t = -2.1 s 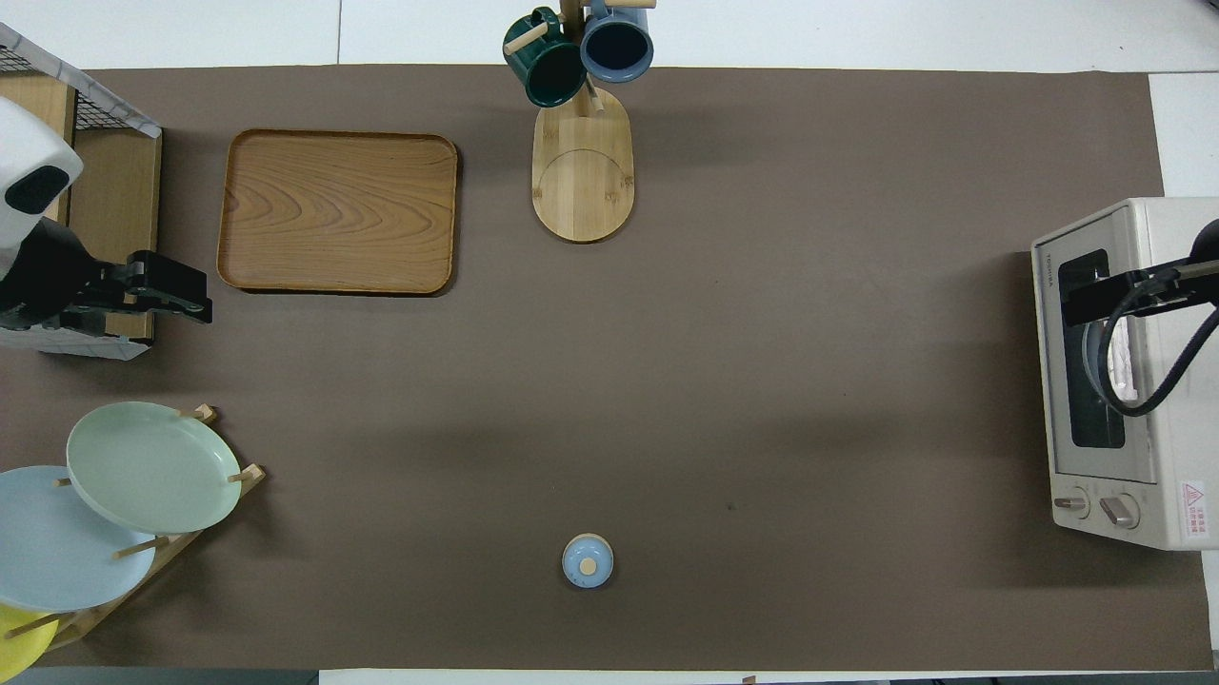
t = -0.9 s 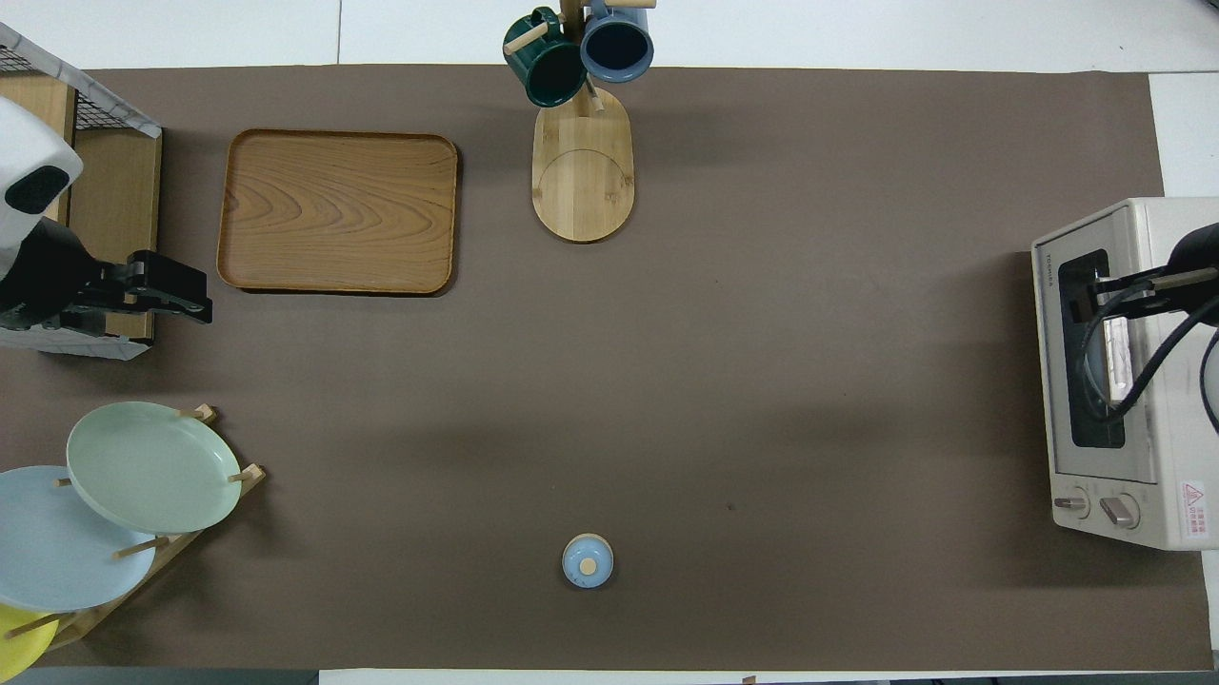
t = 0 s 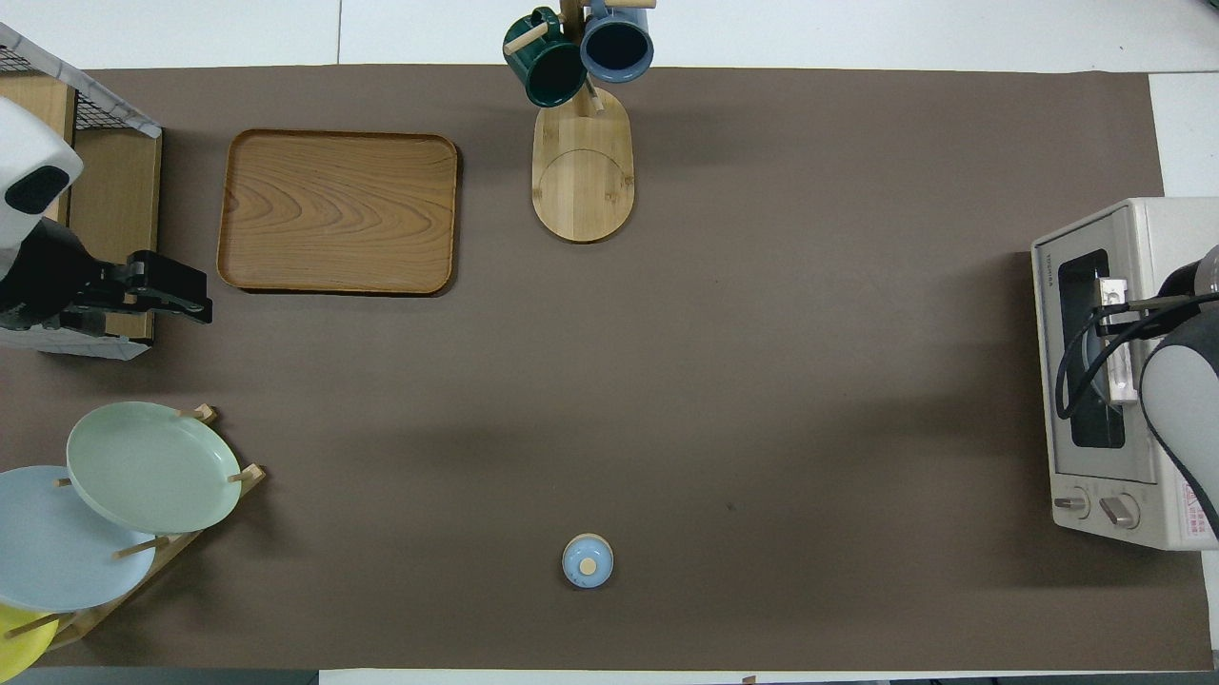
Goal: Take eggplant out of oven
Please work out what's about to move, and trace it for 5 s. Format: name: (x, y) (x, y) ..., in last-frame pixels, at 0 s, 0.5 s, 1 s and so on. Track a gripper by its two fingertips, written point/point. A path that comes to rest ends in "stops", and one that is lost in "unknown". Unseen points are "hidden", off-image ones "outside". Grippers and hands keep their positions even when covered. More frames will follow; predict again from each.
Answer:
toaster oven door: (1095, 350) (1095, 350) (1090, 350) (1068, 350) (1036, 351) (1008, 355) (996, 357) stops
robot's right gripper: (1118, 332)/(1117, 332) (1116, 334)/(1115, 334) (1108, 337)/(1107, 337) (1059, 337)/(1059, 337) (997, 333)/(996, 333) (949, 334)/(948, 334) (926, 337)/(926, 337) (912, 341)/(911, 341) (901, 343)/(900, 343) (893, 338)/(891, 337) (1025, 327)/(990, 324)

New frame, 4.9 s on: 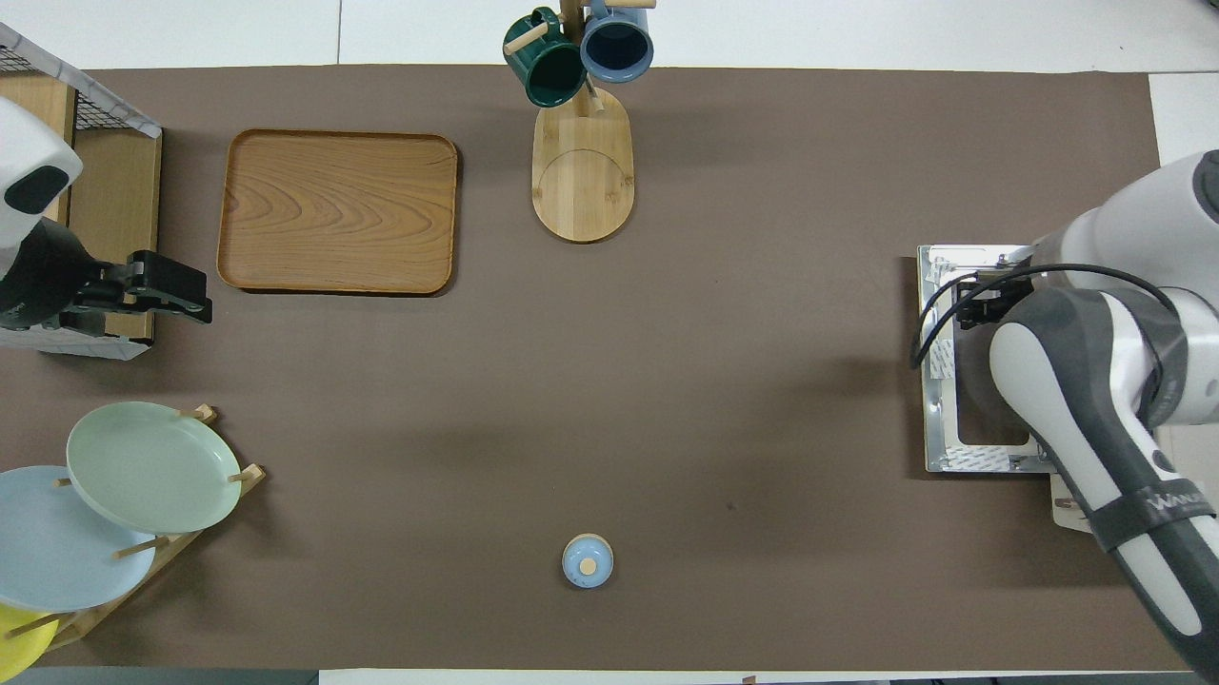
light blue plate: hidden (1088, 363) (1088, 363) (1087, 363) (1086, 350) (1087, 341) hidden (840, 327) (651, 357) (594, 362) (591, 367)
dark purple eggplant: hidden hidden hidden hidden hidden hidden hidden (842, 323) (649, 357) (602, 359) (589, 358)
robot's left gripper: (199, 308)/(98, 321) (199, 308)/(98, 321) (199, 308)/(98, 321) (199, 303)/(98, 316) (198, 297)/(97, 311) (198, 295)/(97, 308) (197, 289)/(96, 303) (192, 267)/(93, 282) (201, 226)/(111, 244) (199, 210)/(114, 222) (205, 212)/(121, 222)
robot's right gripper: (1000, 324)/(965, 321) (1036, 337)/(1003, 334) (1018, 332)/(991, 329) (1019, 339)/(992, 337) (1015, 345)/(997, 344) (1012, 344)/(1007, 345) (908, 340)/(906, 340) (775, 347)/(772, 347) (575, 378)/(573, 378) (532, 387)/(530, 388) (531, 379)/(511, 385)

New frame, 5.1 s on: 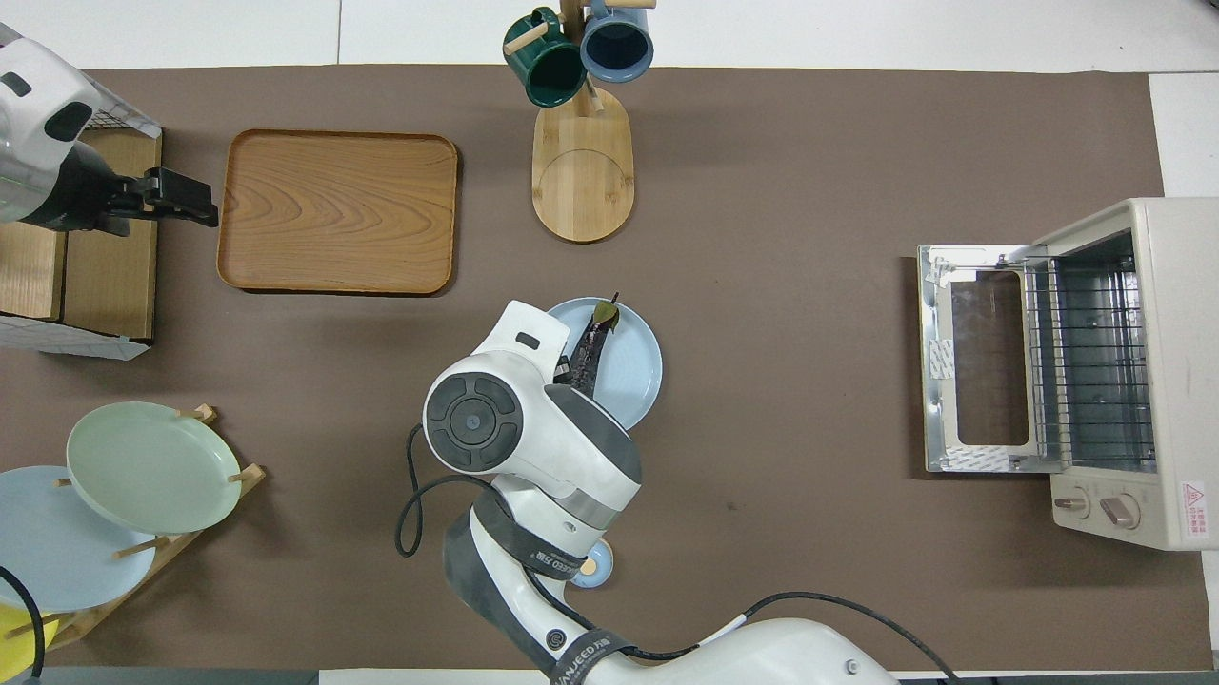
toaster oven door: (987, 358) (987, 358) (987, 358) (987, 358) (987, 358) (987, 358) (997, 357) (1054, 351) (1094, 350) stops
dark purple eggplant: (587, 358) (572, 360) (571, 360) (571, 360) (571, 360) (571, 360) (571, 360) (571, 360) (575, 360) (568, 353) (475, 286)
robot's left gripper: (206, 212)/(122, 222) (262, 218)/(179, 220) (432, 275)/(355, 258) (551, 333)/(483, 306) (591, 362)/(530, 333) (597, 376)/(538, 347) (597, 379)/(539, 350) (600, 381)/(544, 354) (588, 374)/(559, 363) (583, 370)/(558, 361) (498, 293)/(470, 289)
robot's right gripper: (530, 375)/(510, 382) (652, 318)/(651, 318) (856, 312)/(855, 312) (884, 340)/(884, 340) (900, 346)/(899, 347) (911, 346)/(910, 346) (924, 343)/(924, 343) (1028, 330)/(1028, 330) (1107, 327)/(1106, 328) (1118, 334)/(1117, 334) (1095, 332)/(1078, 335)

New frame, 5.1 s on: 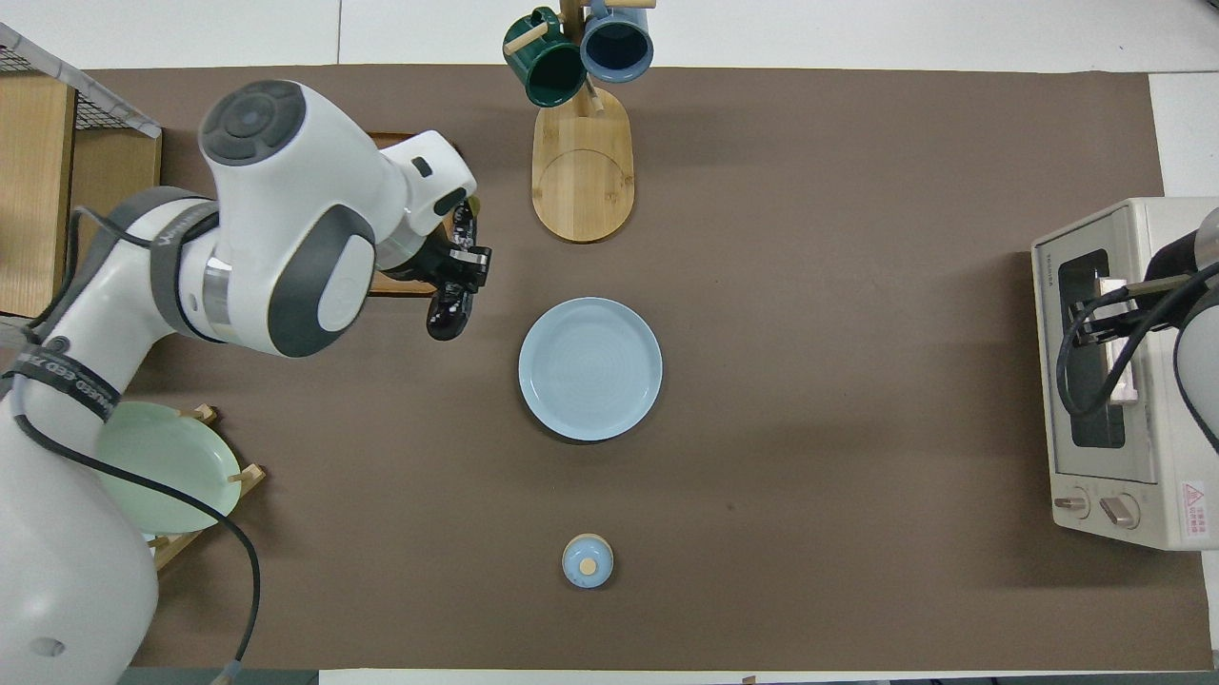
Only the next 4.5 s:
dark purple eggplant: (455, 272) (348, 223) (319, 203) (325, 198) (328, 193) stops
robot's left gripper: (473, 279)/(445, 277) (347, 221)/(320, 225) (342, 214)/(317, 218) (339, 197)/(314, 201) (348, 199)/(307, 205) (294, 171)/(220, 182) (205, 240)/(109, 251) (210, 329)/(113, 342) (197, 319)/(96, 333) (197, 329)/(95, 341)
robot's right gripper: (1096, 332)/(1078, 336) (1143, 319)/(1056, 333) (1149, 314)/(1054, 330) (1153, 313)/(1055, 326) (1153, 312)/(1055, 325) (1155, 312)/(1056, 325) (1141, 311)/(1046, 323) (1143, 302)/(1046, 314) stops

